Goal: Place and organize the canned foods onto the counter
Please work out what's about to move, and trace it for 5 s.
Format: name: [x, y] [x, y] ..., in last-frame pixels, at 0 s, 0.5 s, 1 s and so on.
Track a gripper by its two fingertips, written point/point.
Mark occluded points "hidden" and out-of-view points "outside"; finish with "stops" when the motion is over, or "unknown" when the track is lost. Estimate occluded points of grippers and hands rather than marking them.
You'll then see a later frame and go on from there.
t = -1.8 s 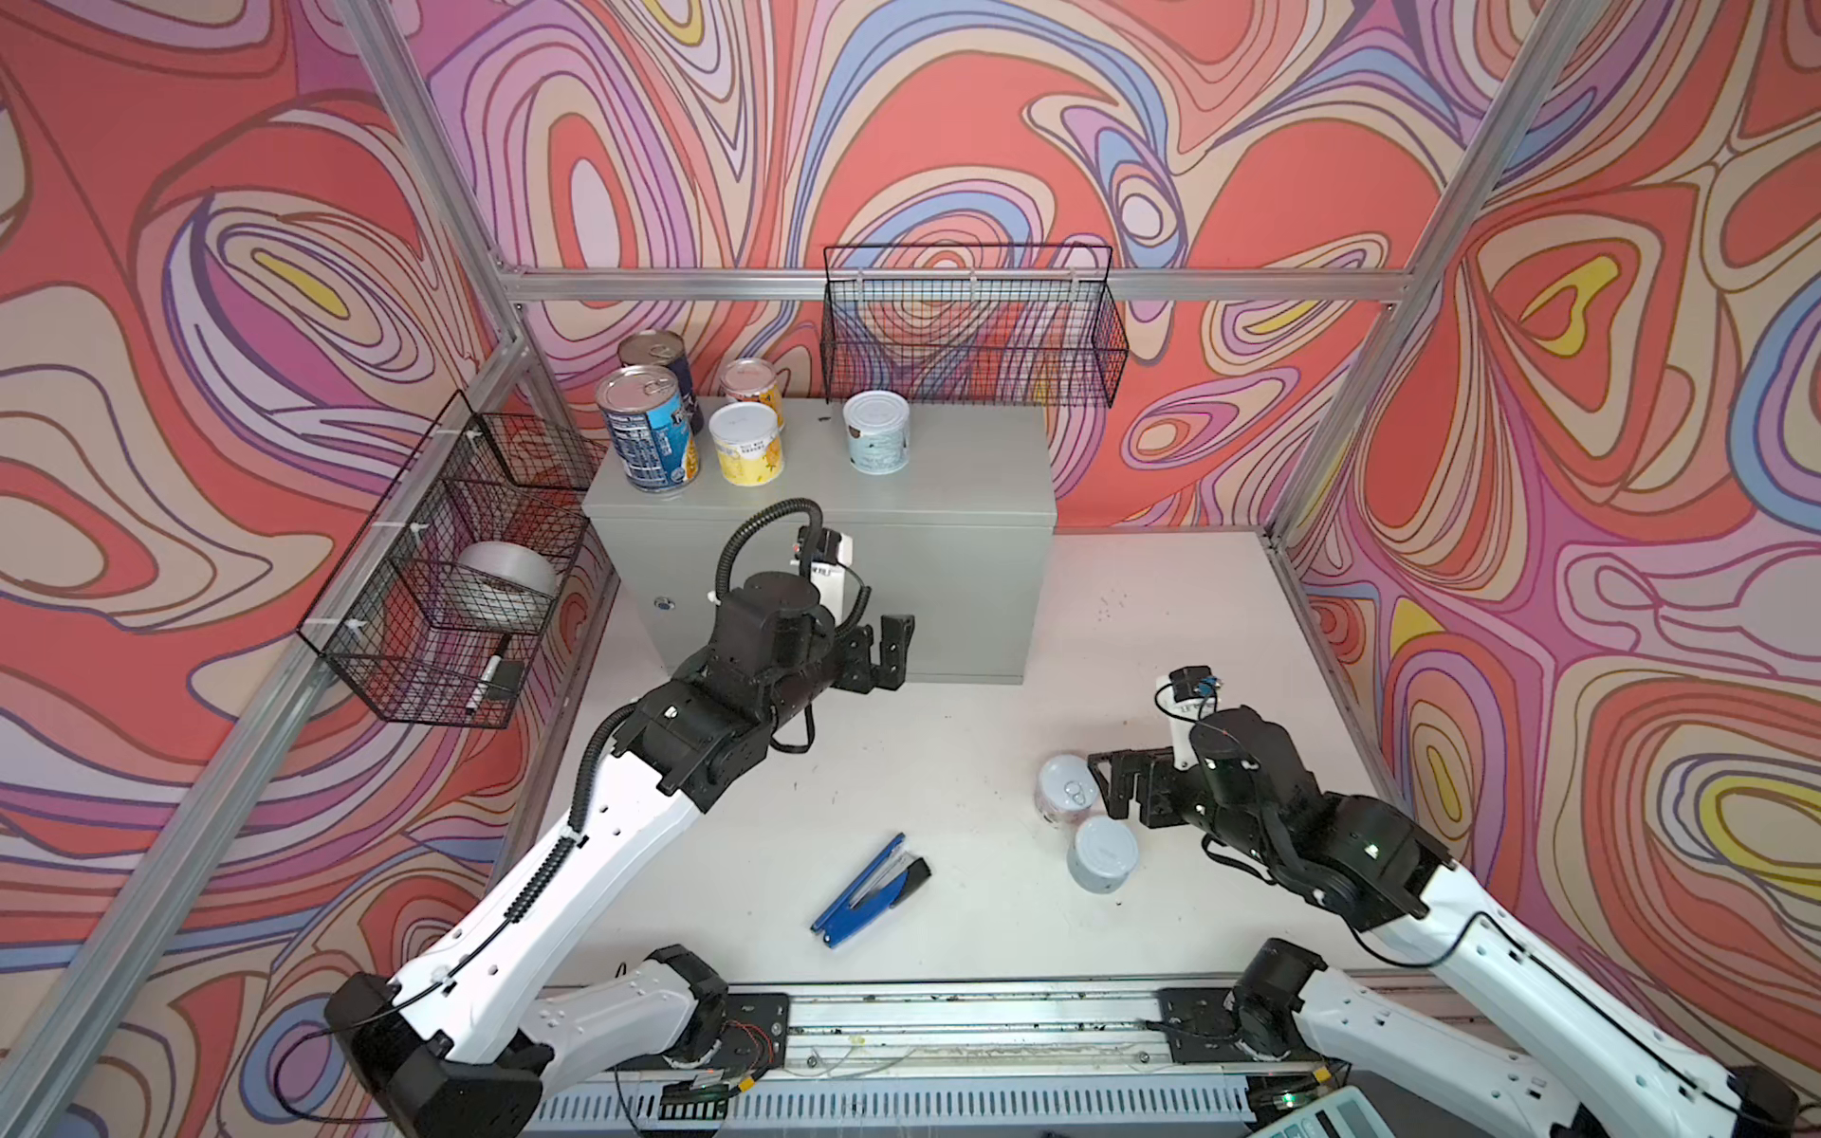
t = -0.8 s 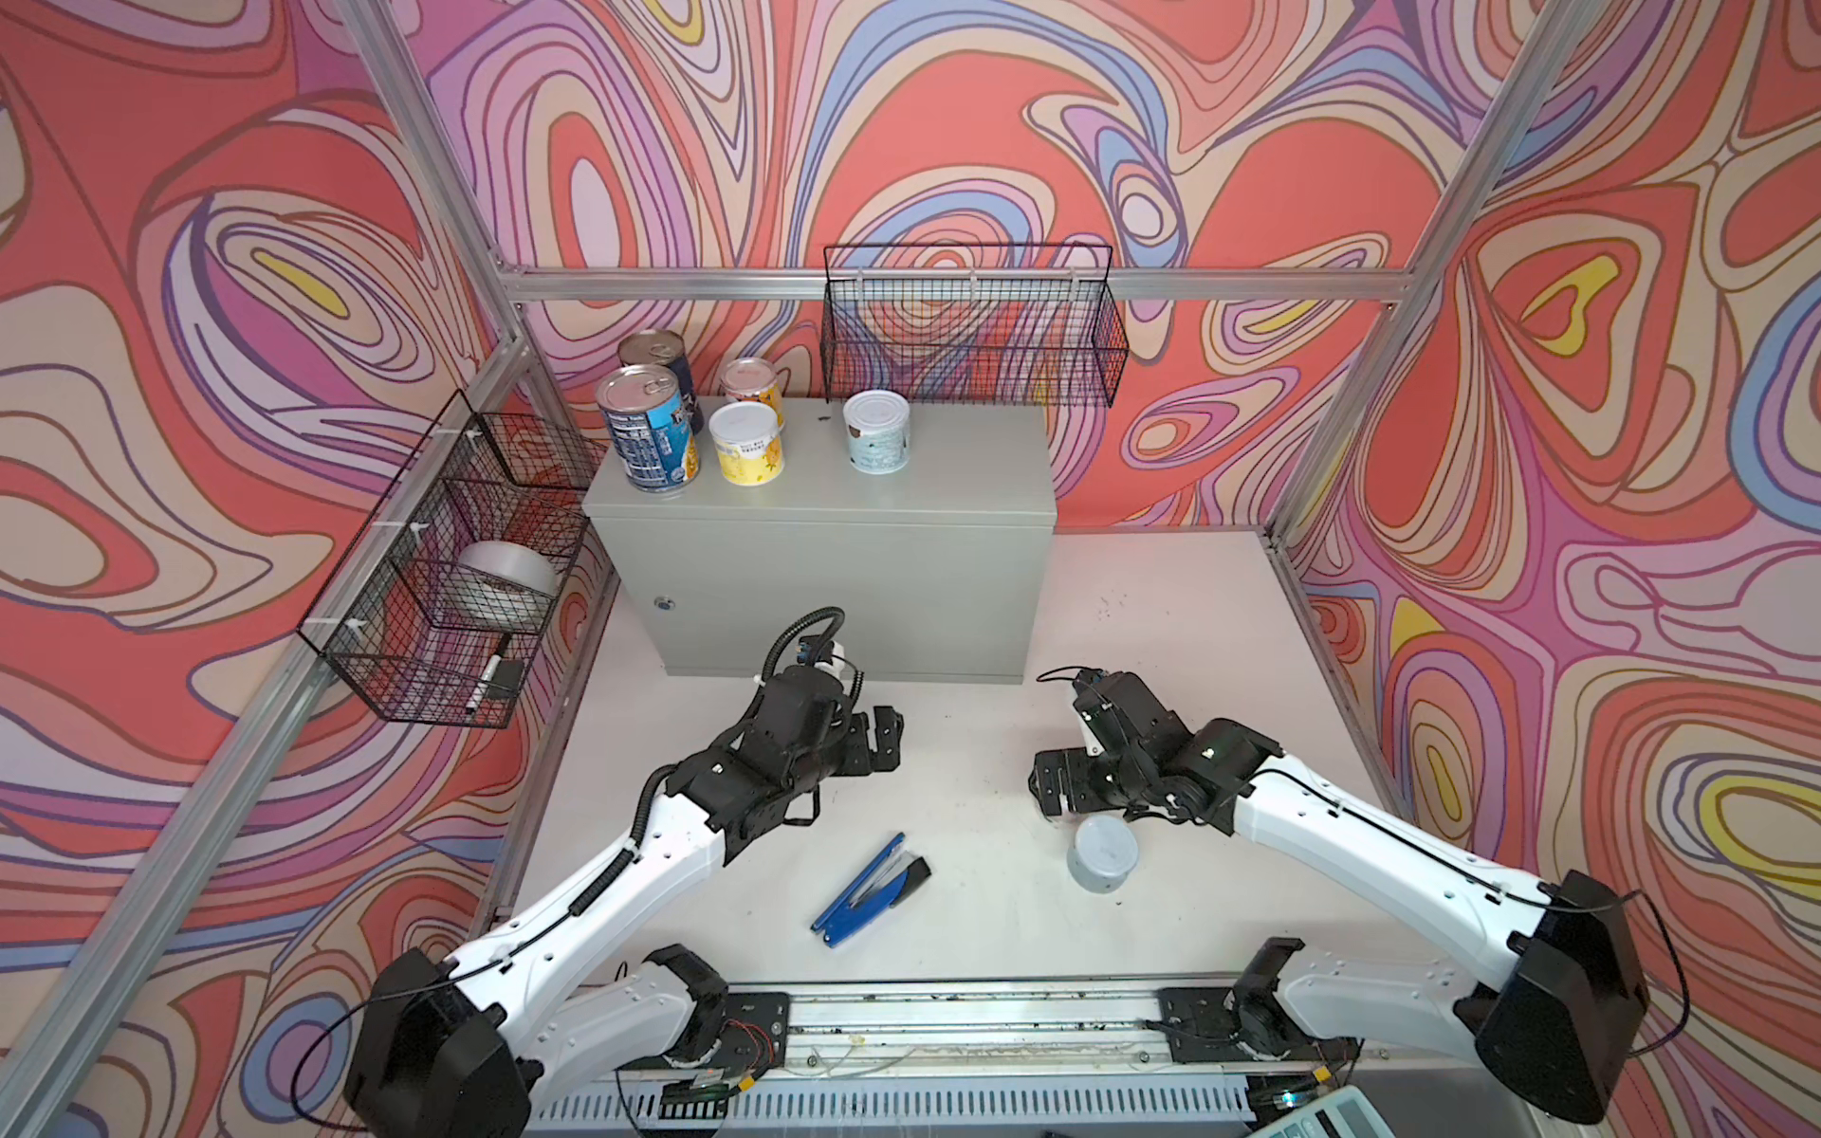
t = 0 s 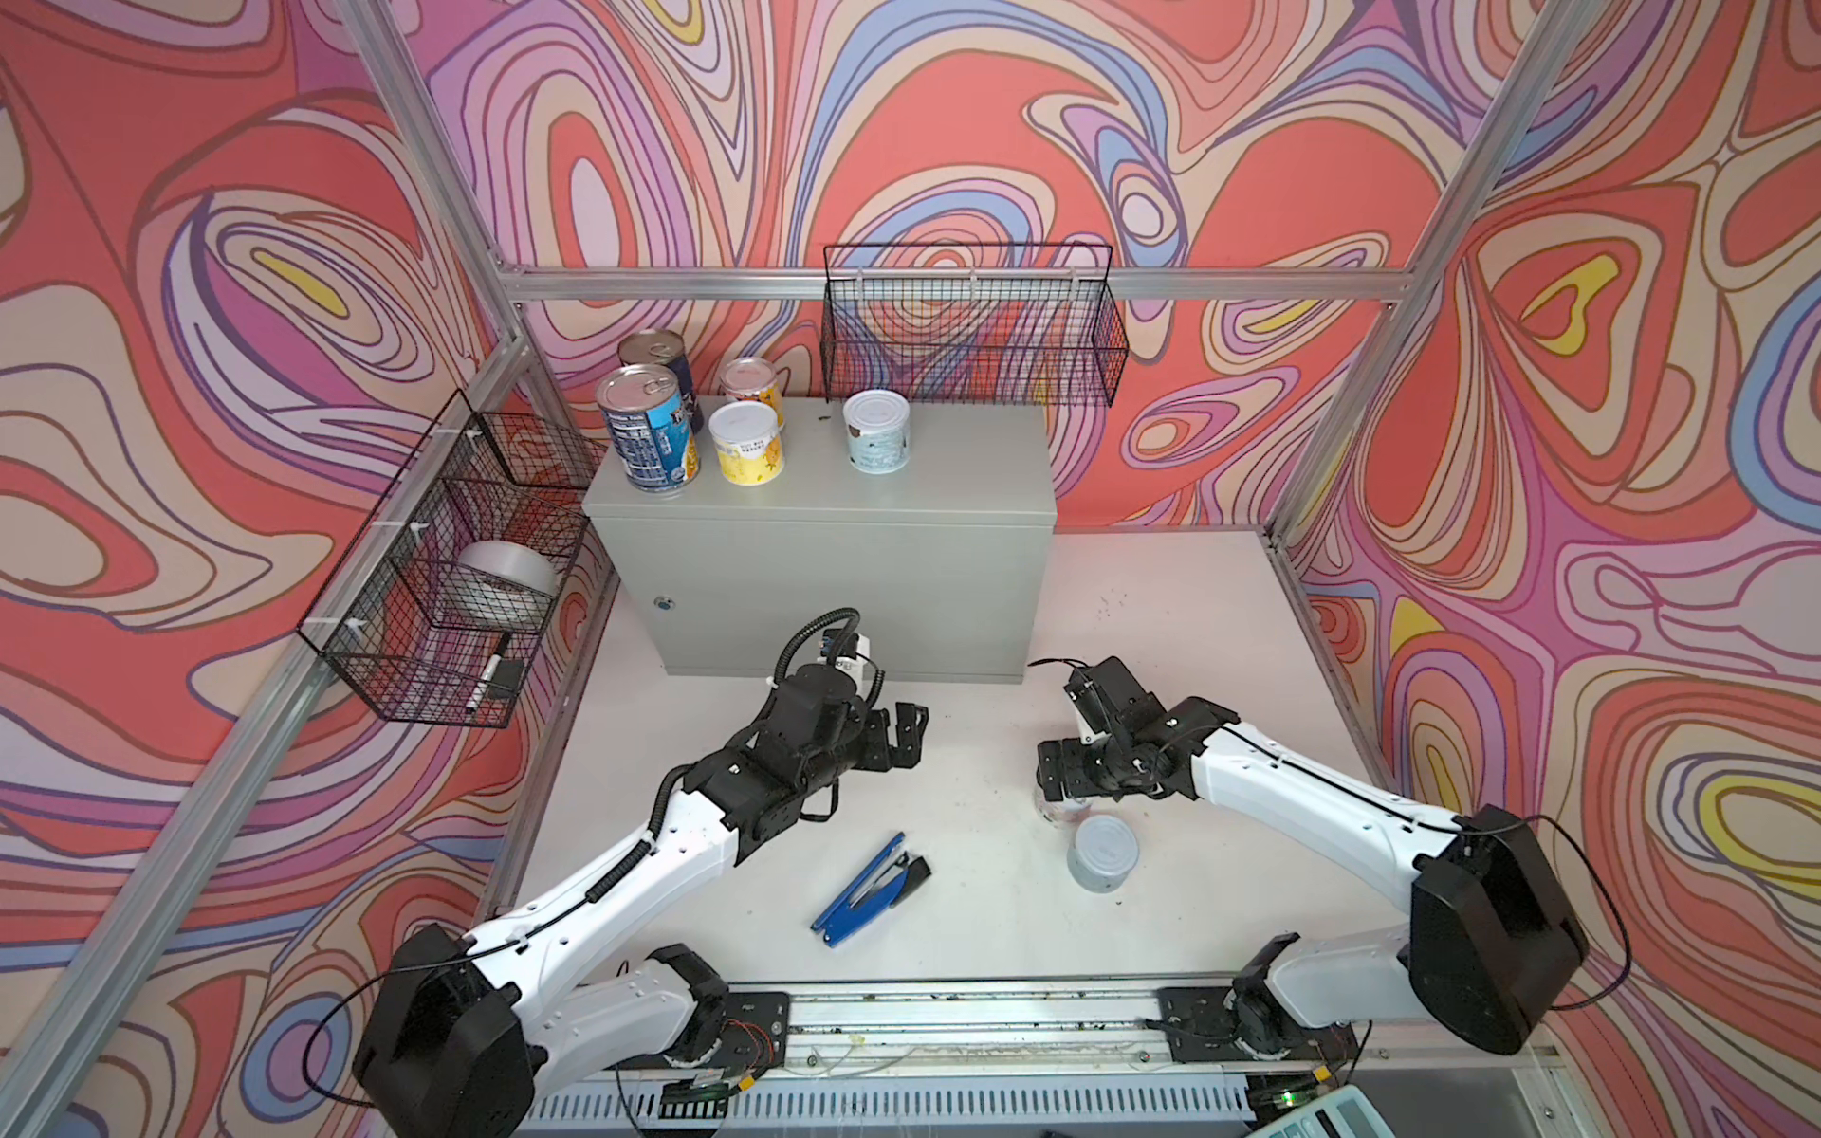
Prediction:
pink can: [1067, 791] [1064, 791] [1061, 791] [1065, 790] [1068, 789] [1068, 788] [1057, 785] [1033, 779] [1015, 773] stops
robot's left gripper: [858, 710]/[926, 714] [843, 694]/[914, 697] [838, 700]/[908, 708] [841, 714]/[911, 722] [847, 719]/[916, 727] [862, 716]/[929, 726] [872, 716]/[938, 726] [867, 703]/[933, 715] [899, 720]/[959, 746] [961, 744]/[1016, 795] [980, 749]/[1031, 805]
robot's right gripper: [1039, 778]/[1104, 773] [1032, 782]/[1092, 777] [1035, 780]/[1092, 776] [1037, 783]/[1093, 779] [1041, 787]/[1098, 782] [1044, 783]/[1098, 778] [1032, 781]/[1085, 776] [1010, 774]/[1060, 772] [995, 762]/[1040, 761] stops

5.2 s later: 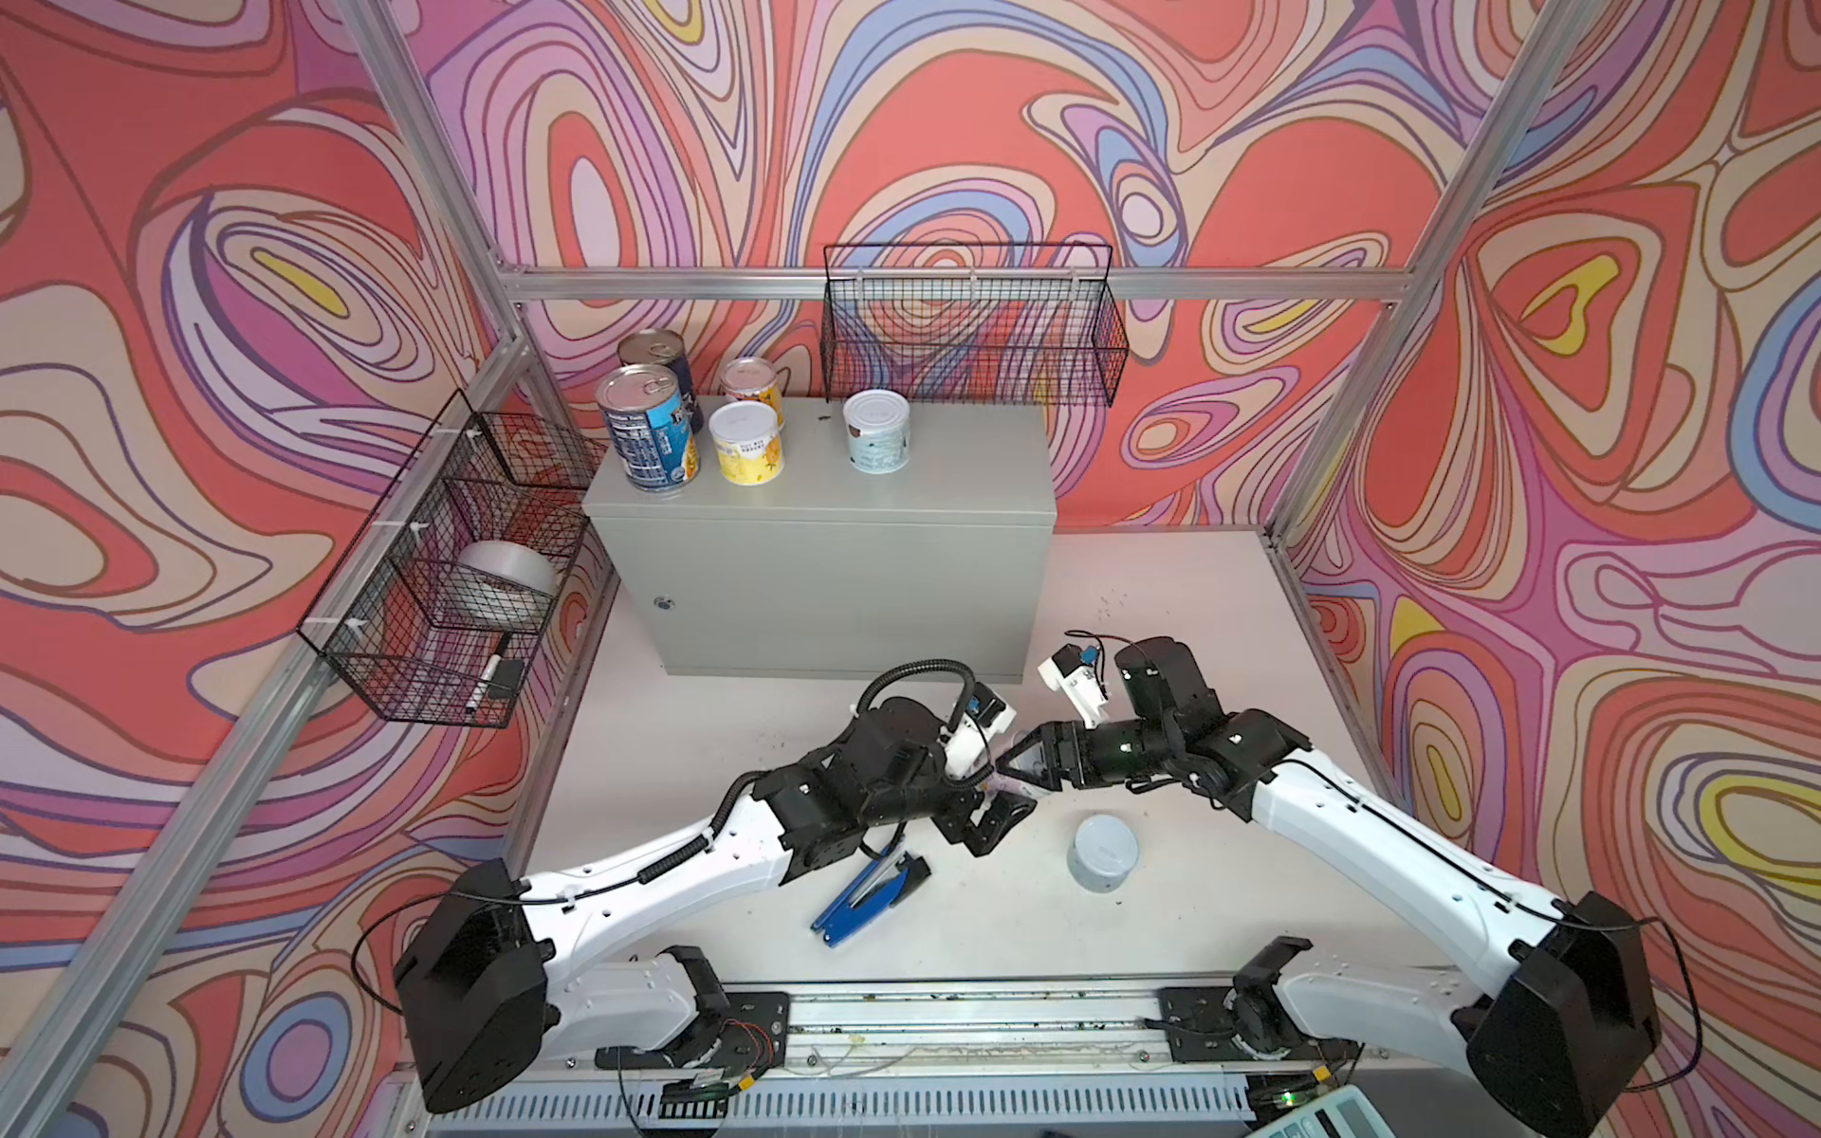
pink can: [1013, 771] [1013, 774] [1010, 774] [1010, 774] [1008, 772] [1000, 761] [992, 748] [984, 733] [987, 710] [989, 653] [967, 580]
robot's left gripper: [983, 750]/[1033, 807] [986, 751]/[1028, 804] [992, 755]/[1029, 802] [990, 754]/[1027, 798] [986, 752]/[1027, 793] [963, 743]/[1008, 778] [951, 737]/[998, 769] [956, 715]/[1006, 745] [958, 698]/[1011, 724] [960, 648]/[1019, 670] [928, 576]/[994, 595]
robot's right gripper: [999, 765]/[1032, 764] [992, 764]/[1021, 765] [992, 761]/[1022, 763] [991, 760]/[1021, 761] [989, 756]/[1019, 757] [989, 763]/[1022, 764] [1000, 765]/[1039, 765] [1035, 756]/[1082, 750] [1076, 751]/[1122, 741] [1089, 735]/[1129, 718] [1086, 731]/[1127, 713]

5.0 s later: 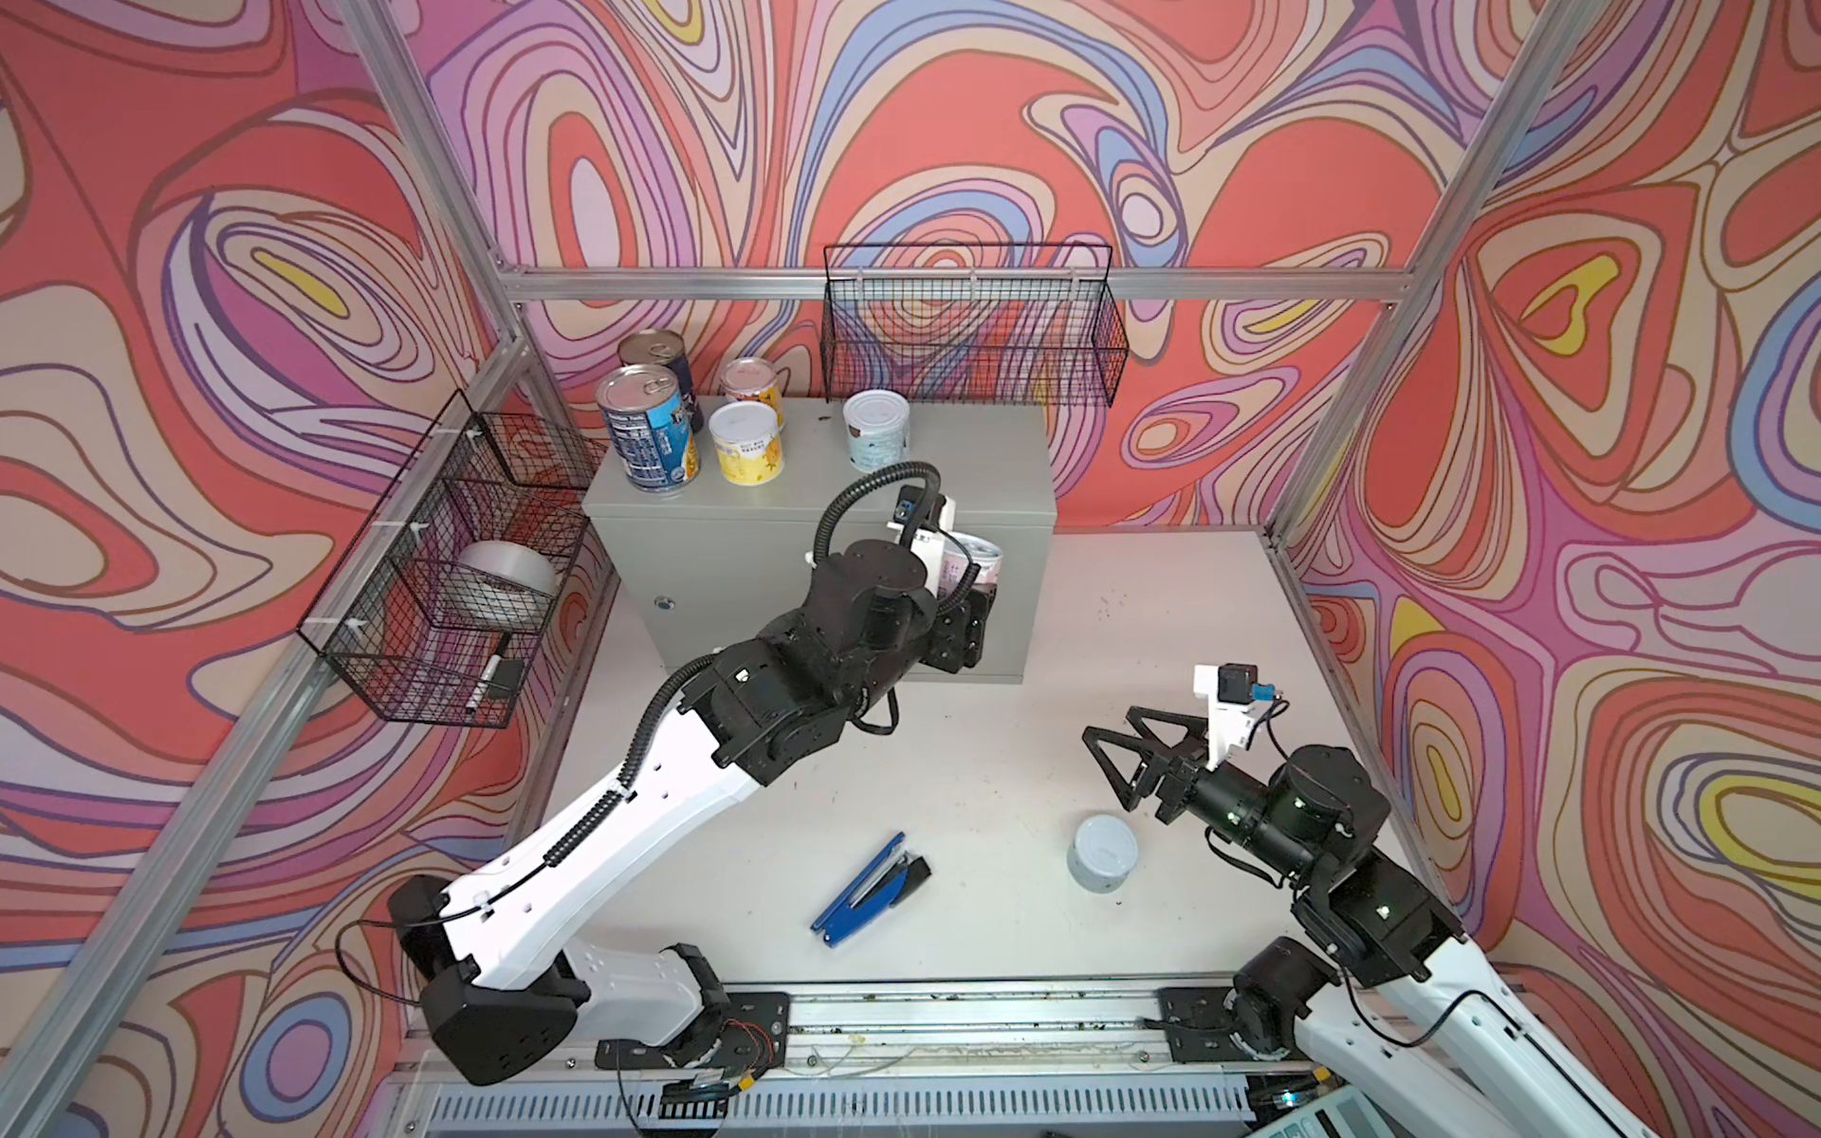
pink can: [965, 575] [934, 480] [923, 460] [923, 454] [909, 444] [893, 450] [878, 457] stops
light blue can: [876, 432] [876, 432] [876, 432] [868, 430] [850, 423] stops
robot's left gripper: [926, 570]/[992, 589] [891, 480]/[961, 492] [875, 469]/[941, 476] [898, 463]/[961, 466] [870, 452]/[931, 451] [847, 455]/[908, 452] [837, 457]/[912, 454] [831, 464]/[913, 462] [827, 460]/[912, 463] [830, 468]/[917, 475] [882, 538]/[972, 562]
robot's right gripper: [1085, 731]/[1127, 713] [1092, 744]/[1132, 723] [1102, 754]/[1145, 734] [1106, 760]/[1156, 743] stops

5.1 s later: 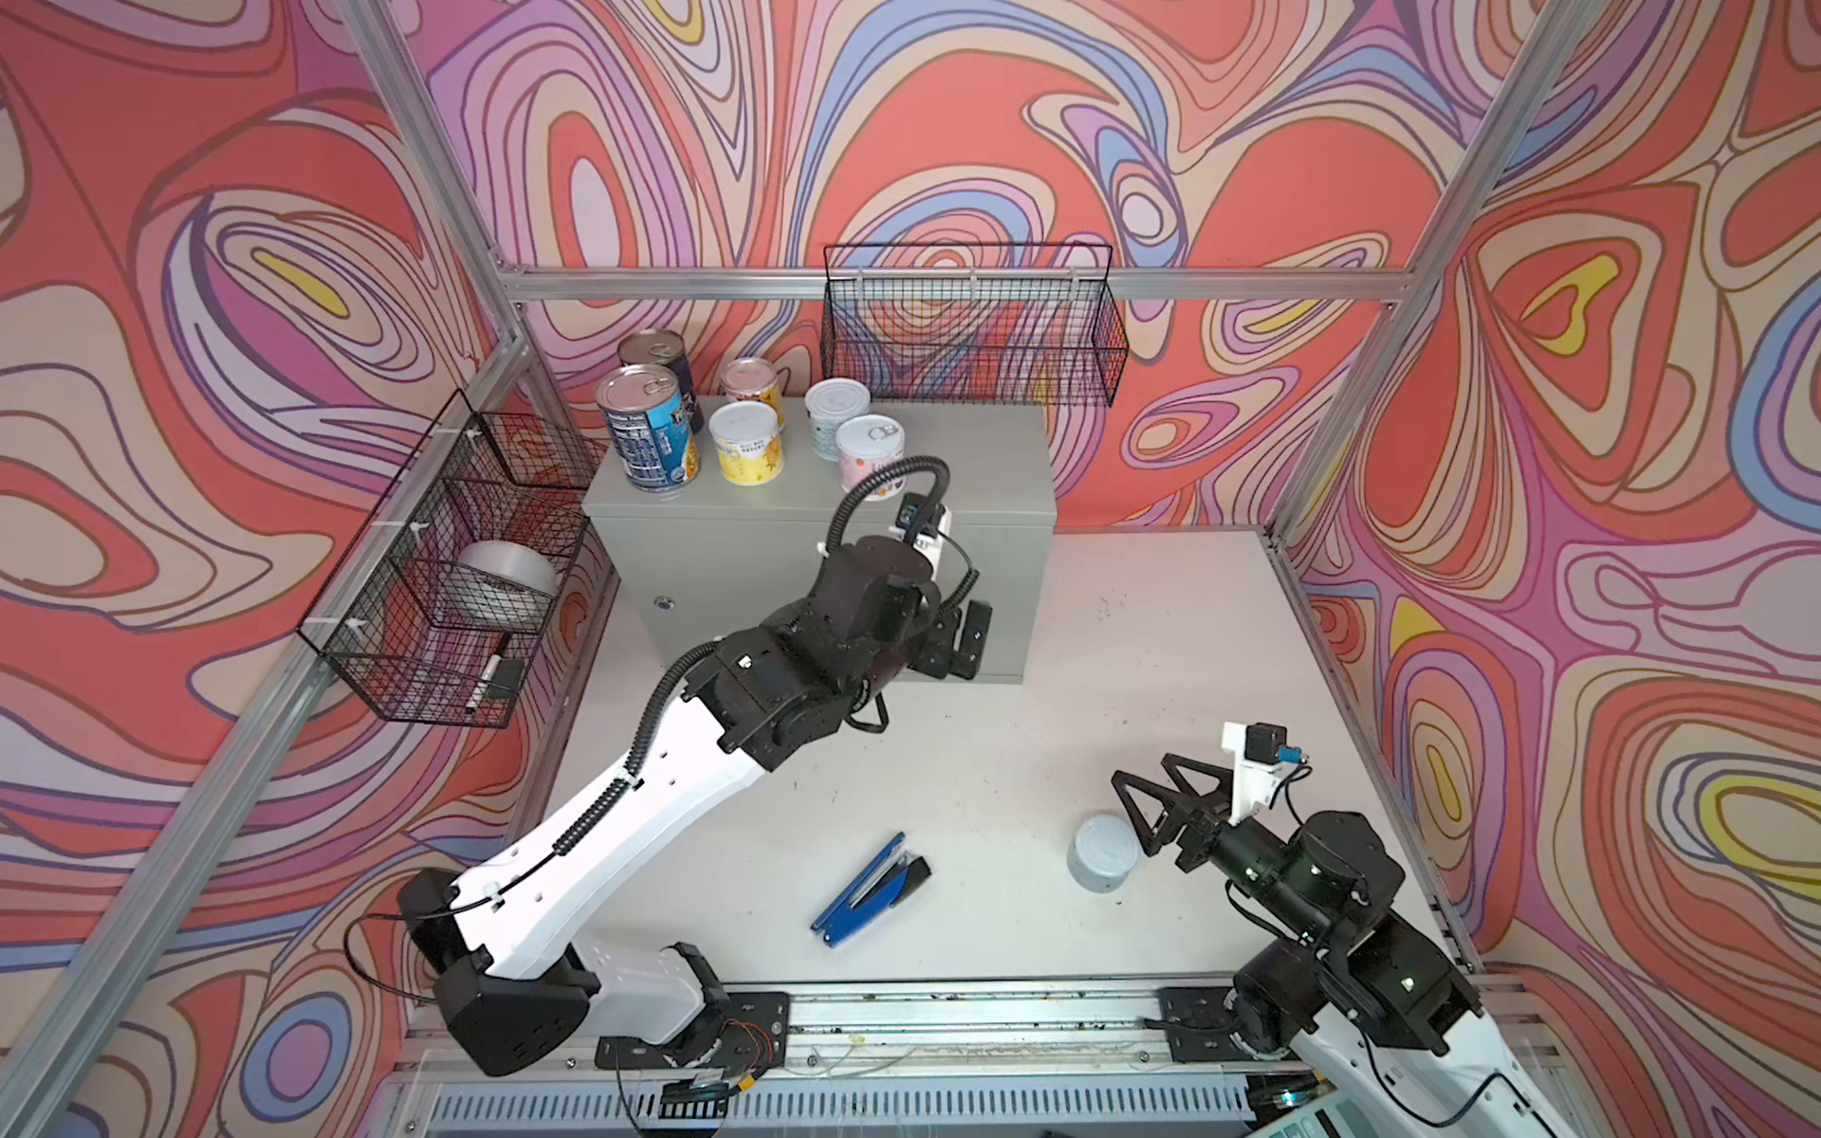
light blue can: [1101, 853] [1101, 853] [1101, 853] [1101, 853] [1101, 853] [1090, 842] [1056, 816] [1000, 769] [960, 753] stops
robot's left gripper: [899, 580]/[986, 608] [1002, 744]/[1074, 786] [1060, 810]/[1129, 856] [1078, 811]/[1148, 853] [1071, 823]/[1139, 864] [1072, 820]/[1123, 849] [1047, 792]/[1099, 814] [968, 750]/[1021, 761] [928, 736]/[980, 741] stops
robot's right gripper: [1115, 775]/[1162, 760] [1135, 775]/[1185, 766] [1152, 769]/[1203, 762] [1160, 768]/[1212, 761] [1165, 767]/[1217, 762] [1164, 767]/[1217, 762] [1159, 767]/[1213, 762] [1090, 782]/[1146, 771] [1046, 783]/[1096, 764] [1018, 791]/[1063, 762] [978, 804]/[1025, 755]

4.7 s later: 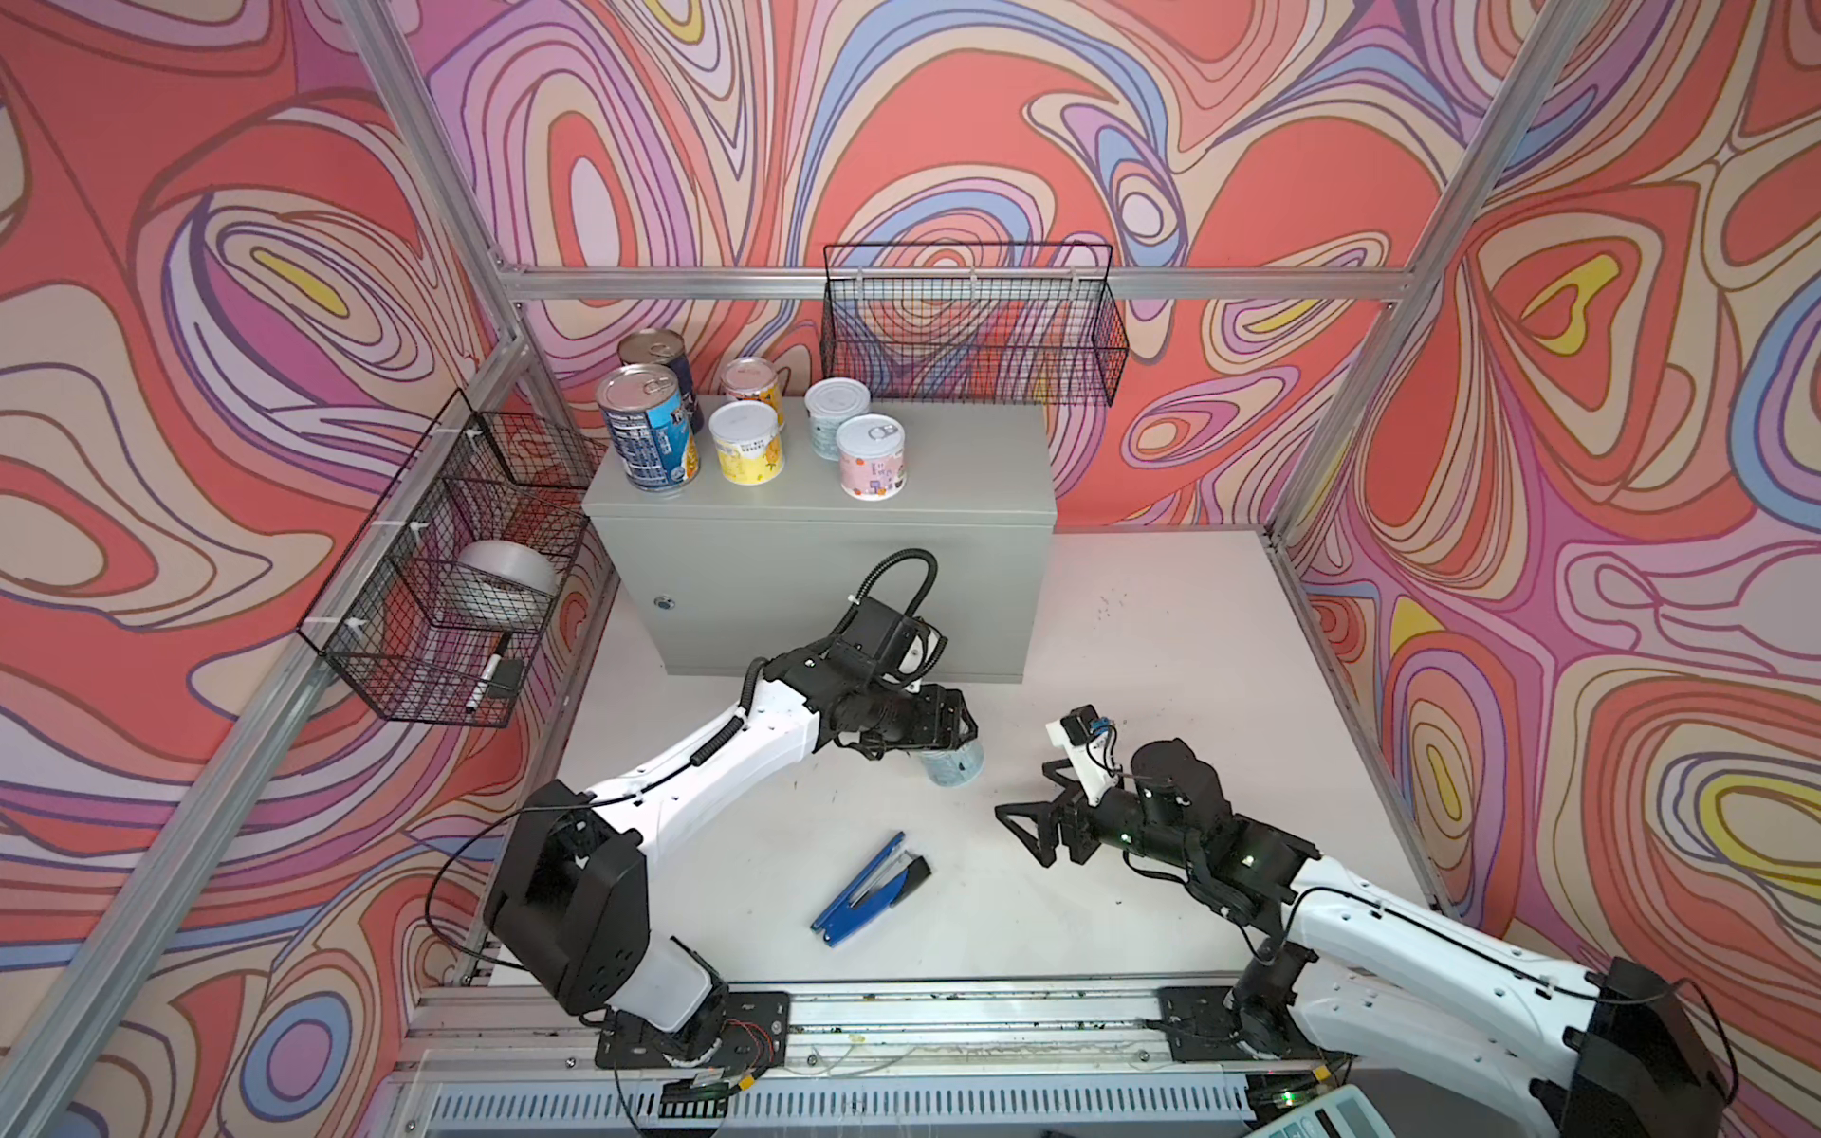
light blue can: [950, 751] [959, 753] [967, 755] [973, 757] [971, 754] [970, 754] [975, 754] [999, 758] [1035, 750] [1043, 677] [1013, 529]
robot's left gripper: [925, 736]/[975, 734] [931, 745]/[979, 740] [944, 747]/[991, 738] [947, 749]/[993, 739] [950, 747]/[996, 737] [951, 750]/[997, 739] [946, 739]/[1006, 725] [940, 730]/[1000, 714] [907, 716]/[964, 698] [832, 736]/[892, 717] [800, 755]/[863, 738]
robot's right gripper: [997, 811]/[1043, 771] [970, 802]/[1016, 751] [957, 791]/[1002, 741] [950, 784]/[995, 736] [941, 771]/[984, 728] [941, 770]/[979, 730] [944, 770]/[982, 732] [967, 772]/[1006, 735] [1007, 767]/[1050, 735] [1021, 700]/[1068, 670] [948, 543]/[1008, 513]

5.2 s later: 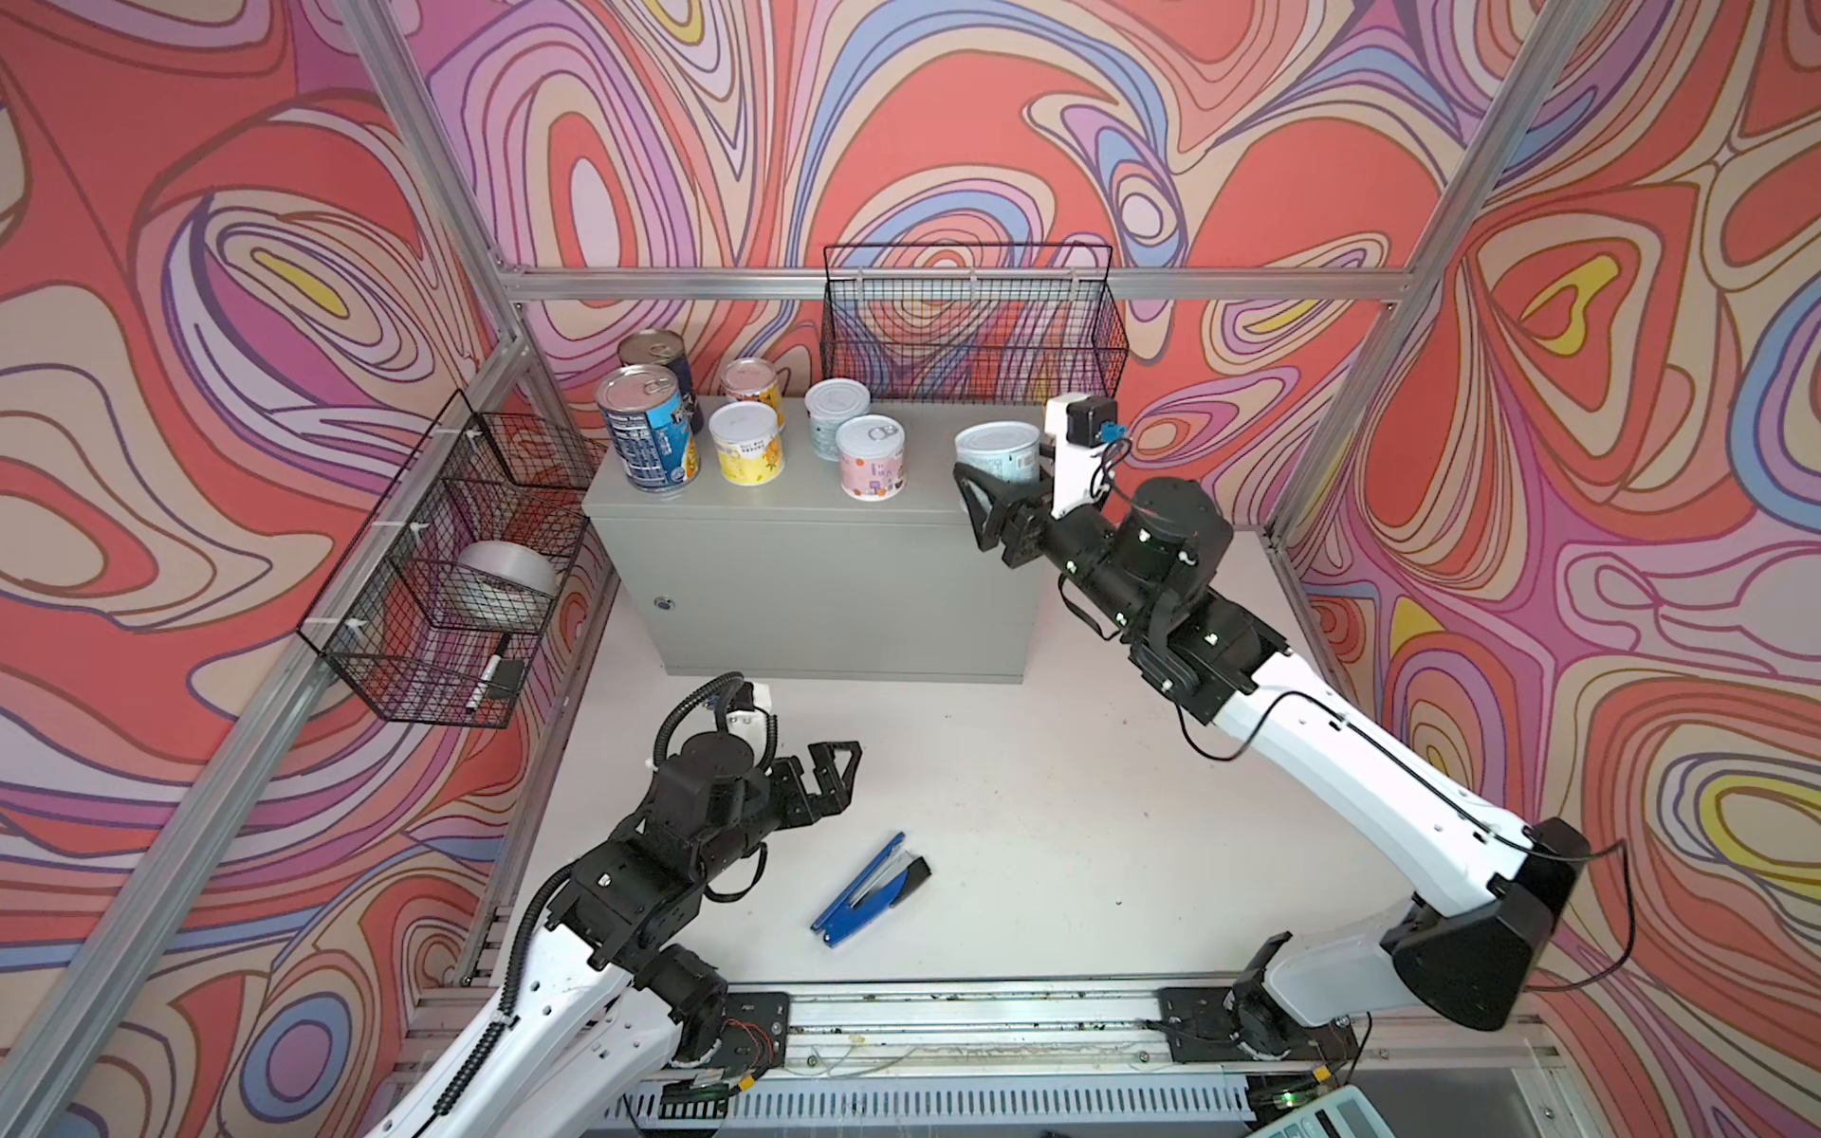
light blue can: [996, 461] [960, 425] [949, 432] stops
robot's left gripper: [793, 762]/[857, 747] [767, 776]/[834, 764] [761, 781]/[830, 771] [763, 783]/[833, 772] [751, 772]/[825, 763] [707, 726]/[789, 720] [671, 728]/[750, 715] [683, 708]/[756, 697] [689, 698]/[762, 691] stops
robot's right gripper: [959, 467]/[1018, 446] [927, 421]/[980, 406] [912, 421]/[964, 406] [922, 422]/[992, 403] [1051, 428]/[1139, 409] [1208, 596]/[1300, 617] [1216, 659]/[1290, 696] [1225, 674]/[1292, 715] [1216, 659]/[1284, 694] [1180, 645]/[1250, 665] [1163, 645]/[1233, 659]

